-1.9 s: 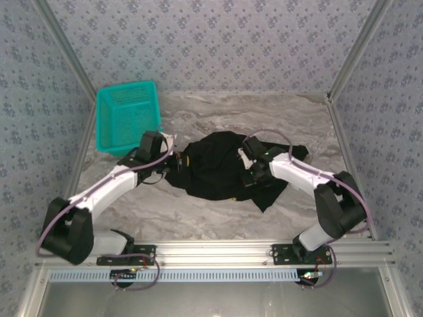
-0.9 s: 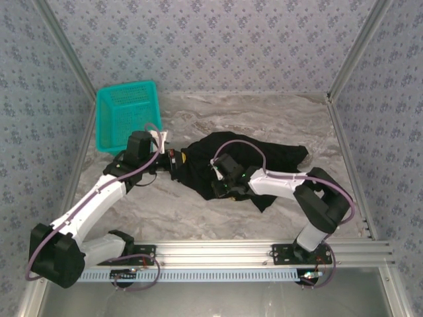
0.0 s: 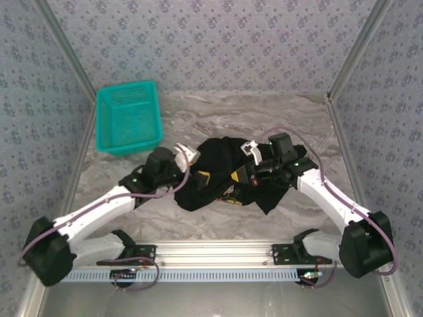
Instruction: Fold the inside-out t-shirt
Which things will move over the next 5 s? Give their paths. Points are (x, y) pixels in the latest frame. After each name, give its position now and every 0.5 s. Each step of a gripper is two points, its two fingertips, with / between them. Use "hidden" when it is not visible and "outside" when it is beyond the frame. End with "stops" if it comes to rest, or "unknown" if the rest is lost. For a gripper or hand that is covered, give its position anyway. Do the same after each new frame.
robot's left gripper: (194, 162)/(208, 174) (223, 171)/(224, 173) (227, 166)/(227, 166) (224, 166)/(224, 166) (209, 154)/(209, 154) (196, 145)/(206, 147) (203, 157)/(212, 161) (225, 165)/(228, 169) (226, 162)/(226, 162) (214, 149)/(214, 149) (217, 149)/(217, 149)
robot's right gripper: (232, 176)/(233, 176) (238, 177)/(238, 177) (231, 186)/(242, 183) (220, 182)/(234, 180) (231, 170)/(232, 170) (231, 162)/(231, 162) (231, 162)/(231, 161) (231, 164)/(232, 164) (245, 155)/(245, 155) (250, 155)/(263, 150) (215, 169)/(228, 162)

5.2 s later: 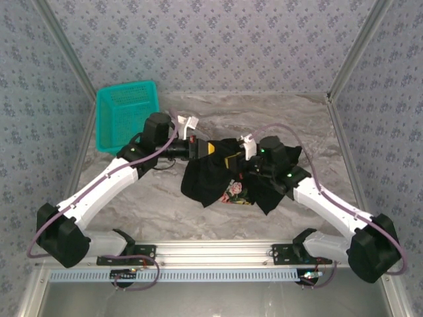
robot's left gripper: (213, 149)/(213, 149) (191, 142)/(198, 139) (202, 160)/(210, 160) (214, 161)/(215, 161) (207, 150)/(207, 150) (206, 158)/(206, 158) (206, 161)/(206, 161) (200, 158)/(200, 158) (190, 176)/(195, 178) (204, 170)/(214, 172) (219, 180)/(228, 184)
robot's right gripper: (225, 160)/(226, 160) (226, 167)/(226, 166) (228, 162)/(228, 162) (228, 162)/(228, 161) (244, 153)/(248, 152) (232, 169)/(238, 161) (220, 168)/(223, 164) (233, 156)/(233, 156) (239, 174)/(239, 174) (234, 207)/(234, 207) (245, 207)/(245, 207)

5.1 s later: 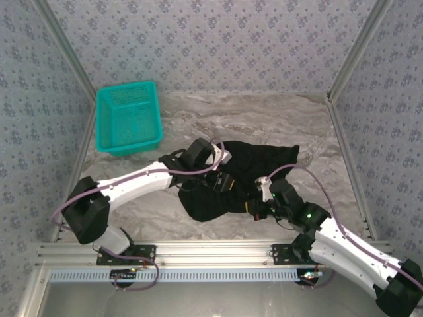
robot's left gripper: (223, 180)/(231, 184) (223, 183)/(232, 187) (227, 171)/(227, 171) (210, 139)/(210, 139) (205, 129)/(205, 129) (183, 191)/(183, 191) (181, 196)/(181, 196) (181, 195)/(181, 195) (180, 195)/(180, 195) (180, 196)/(180, 196) (176, 198)/(186, 200)
robot's right gripper: (246, 205)/(246, 205) (249, 203)/(250, 203) (253, 191)/(253, 191) (252, 152)/(253, 152) (248, 132)/(249, 132) (224, 219)/(226, 216) (207, 201)/(212, 196) (203, 203)/(210, 198) (213, 197)/(213, 197) (219, 210)/(220, 209) (228, 178)/(234, 174)

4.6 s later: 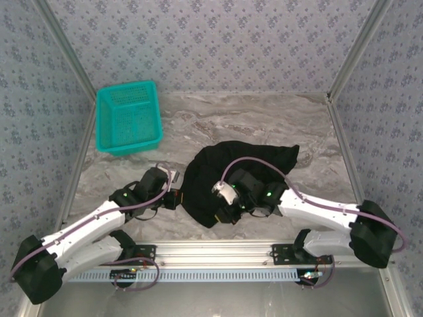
black t-shirt with floral print: (235, 177) (234, 177) (233, 179) (233, 179) (233, 172) (239, 154) (242, 144) (241, 148) (241, 151) (241, 152) (243, 160)
robot's left gripper: (180, 196)/(180, 196) (174, 195)/(187, 197) (187, 153)/(203, 153) (202, 147)/(214, 147) (213, 138)/(213, 138) (198, 70)/(198, 70) (203, 193)/(211, 197) (183, 145)/(197, 145) (189, 157)/(201, 155) (193, 157)/(193, 157) (182, 154)/(191, 155)
robot's right gripper: (217, 217)/(218, 215) (238, 166)/(246, 164) (267, 154)/(281, 156) (267, 155)/(278, 158) (274, 136)/(274, 136) (296, 80)/(297, 80) (289, 172)/(302, 177) (226, 158)/(240, 157) (210, 152)/(223, 149) (227, 141)/(227, 141) (225, 142)/(225, 143)

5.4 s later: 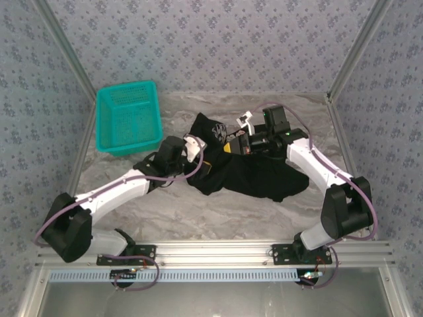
black t-shirt with floral print: (245, 160) (244, 161) (243, 162) (243, 162) (240, 167) (237, 172) stops
robot's left gripper: (196, 155)/(208, 165) (217, 158)/(221, 162) (217, 155)/(217, 155) (216, 158)/(216, 158) (205, 152)/(206, 152) (181, 146)/(191, 146) (199, 154)/(209, 161) (218, 162)/(222, 167) (219, 162)/(219, 162) (211, 129)/(211, 129) (216, 134)/(216, 134)
robot's right gripper: (225, 149)/(225, 149) (227, 151)/(227, 151) (224, 170)/(238, 166) (220, 171)/(235, 169) (226, 156)/(227, 156) (230, 160)/(230, 160) (231, 159)/(231, 158) (231, 159)/(231, 159) (232, 157)/(232, 157) (236, 127)/(247, 123) (216, 154)/(224, 142)

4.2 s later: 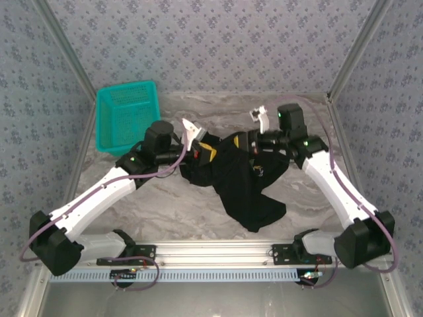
robot's left gripper: (215, 152)/(215, 152) (213, 127)/(213, 127) (217, 135)/(217, 135) (195, 143)/(205, 148) (202, 153)/(213, 161) (199, 155)/(212, 164) (213, 153)/(213, 153) (203, 144)/(203, 144) (204, 147)/(204, 147) (192, 144)/(192, 144) (182, 148)/(194, 151)
robot's right gripper: (235, 141)/(237, 140) (230, 144)/(241, 136) (212, 149)/(217, 142) (224, 152)/(224, 151) (224, 154)/(224, 154) (225, 149)/(225, 149) (229, 148)/(230, 145) (242, 140)/(251, 135) (219, 152)/(224, 148) (234, 143)/(234, 143) (226, 149)/(226, 149)

